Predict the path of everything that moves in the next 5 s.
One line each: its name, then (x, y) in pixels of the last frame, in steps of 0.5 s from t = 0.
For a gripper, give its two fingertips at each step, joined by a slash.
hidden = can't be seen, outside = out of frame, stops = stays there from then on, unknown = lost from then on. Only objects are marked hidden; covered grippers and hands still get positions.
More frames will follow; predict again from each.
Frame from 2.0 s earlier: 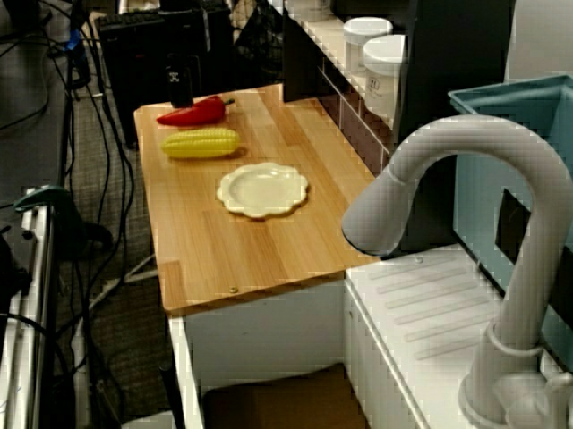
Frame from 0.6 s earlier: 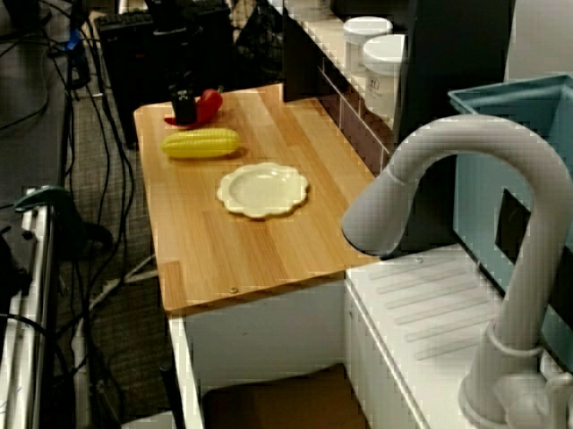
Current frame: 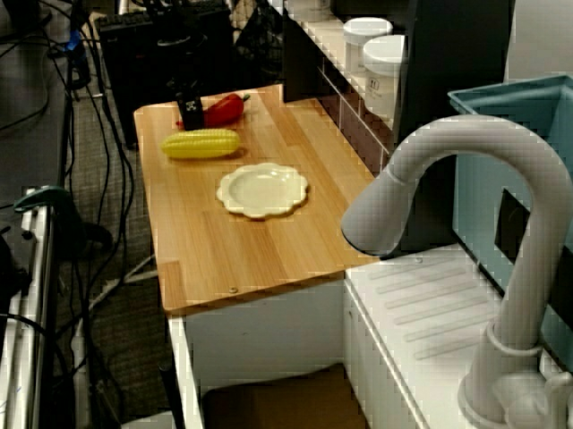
red chili pepper: (216, 113) (211, 107) (197, 79) (183, 67) (207, 108) (241, 160) (265, 181) (276, 162) (282, 167) (278, 180) (278, 181)
black robot gripper: (194, 129)/(197, 117) (188, 123)/(192, 112) (166, 94)/(171, 84) (145, 86)/(153, 76) (168, 128)/(177, 116) (201, 179)/(210, 165) (227, 199)/(234, 185) (239, 180)/(244, 167) (245, 184)/(250, 171) (237, 183)/(247, 167) (220, 162)/(233, 146)

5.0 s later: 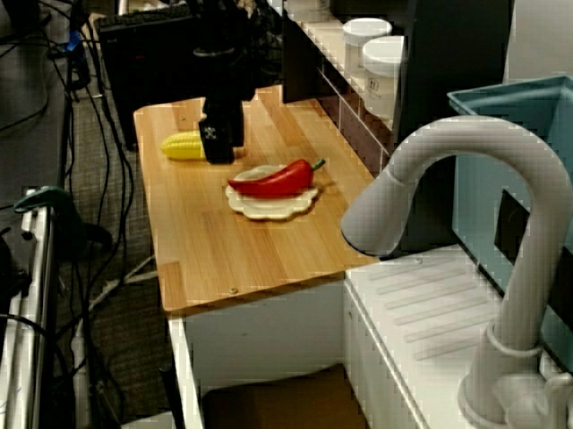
yellow corn cob: (201, 144) (201, 144) (201, 144) (202, 143) (201, 144) (204, 142) (207, 141) (206, 138) (195, 131) (191, 118) (199, 121)
black robot gripper: (220, 162)/(233, 146) (194, 136)/(207, 120) (175, 131)/(187, 114) (184, 138)/(190, 122) (192, 136)/(194, 120) (193, 144)/(195, 127) (194, 152)/(196, 134) (192, 156)/(195, 138) (178, 146)/(183, 129) (170, 134)/(177, 118) (176, 137)/(185, 120)

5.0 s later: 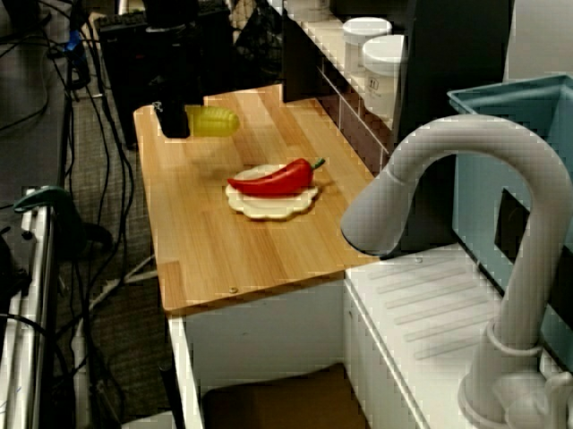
yellow corn cob: (199, 121) (229, 138) (242, 149) (242, 154) (234, 158) stops
black robot gripper: (176, 137)/(185, 120) (205, 153)/(214, 135) (221, 165)/(227, 146) (224, 171)/(229, 150) (216, 172)/(223, 147) (200, 157)/(206, 139) (199, 146)/(215, 134) (204, 138)/(231, 128) (209, 130)/(247, 122) (197, 134)/(239, 130) (185, 139)/(231, 139)

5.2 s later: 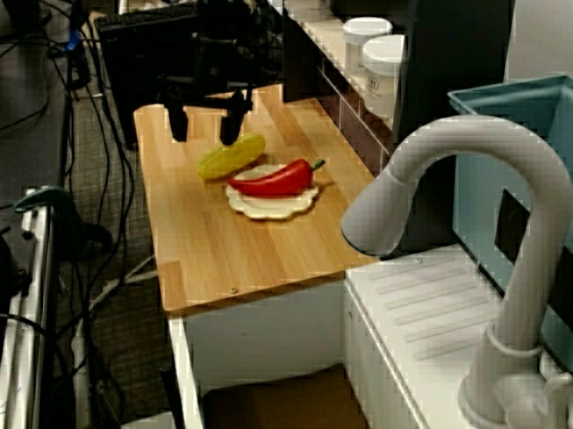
yellow corn cob: (231, 156) (231, 156) (231, 156) (231, 156) (243, 160) (242, 159) (237, 143) (228, 109) (231, 103) (232, 107) (232, 126)
black robot gripper: (180, 140)/(227, 143) (186, 133)/(220, 127) (195, 135)/(212, 123) (222, 142)/(216, 129) (244, 165)/(229, 148) (235, 171)/(226, 151) (224, 158)/(219, 138) (215, 122)/(210, 105) stops

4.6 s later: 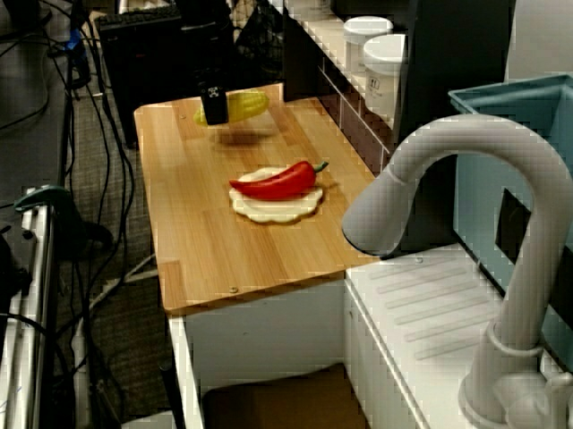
red chili pepper: (280, 183) (280, 183) (280, 183) (280, 183) (280, 183) (280, 183) (280, 183) (280, 183) (273, 175) (255, 155) (237, 135)
yellow corn cob: (232, 108) (232, 131) (231, 144) (227, 138) stops
cream scalloped plate: (276, 194) (276, 194) (276, 194) (276, 194) (276, 194) (276, 194) (276, 194) (276, 194) (273, 194) (266, 193) (259, 193)
black robot gripper: (217, 123)/(212, 105) (215, 118)/(210, 100) (213, 108)/(209, 91) (203, 102)/(208, 88) (208, 127)/(216, 110) (213, 152)/(224, 132) (235, 171)/(244, 150) (262, 187)/(267, 166) (270, 190)/(272, 168) (250, 170)/(253, 150) (230, 151)/(233, 132)

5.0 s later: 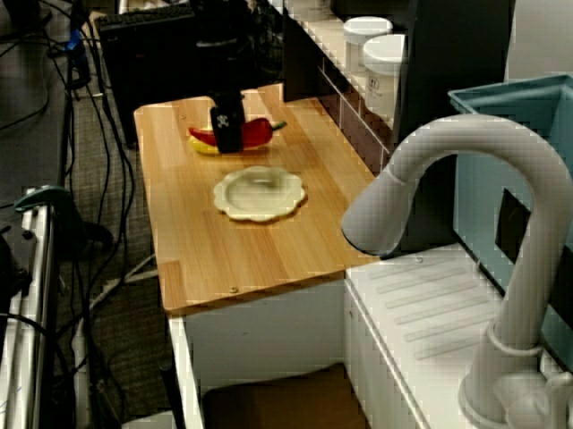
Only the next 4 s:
red chili pepper: (237, 135) (210, 93) (196, 88) (205, 101) (215, 115) stops
black robot gripper: (230, 151)/(233, 132) (203, 109)/(207, 94) (192, 104)/(196, 89) (197, 117)/(200, 101) (201, 130)/(204, 114) (205, 126)/(209, 110) (208, 122)/(213, 106) (212, 119)/(218, 102) (216, 131)/(221, 113)

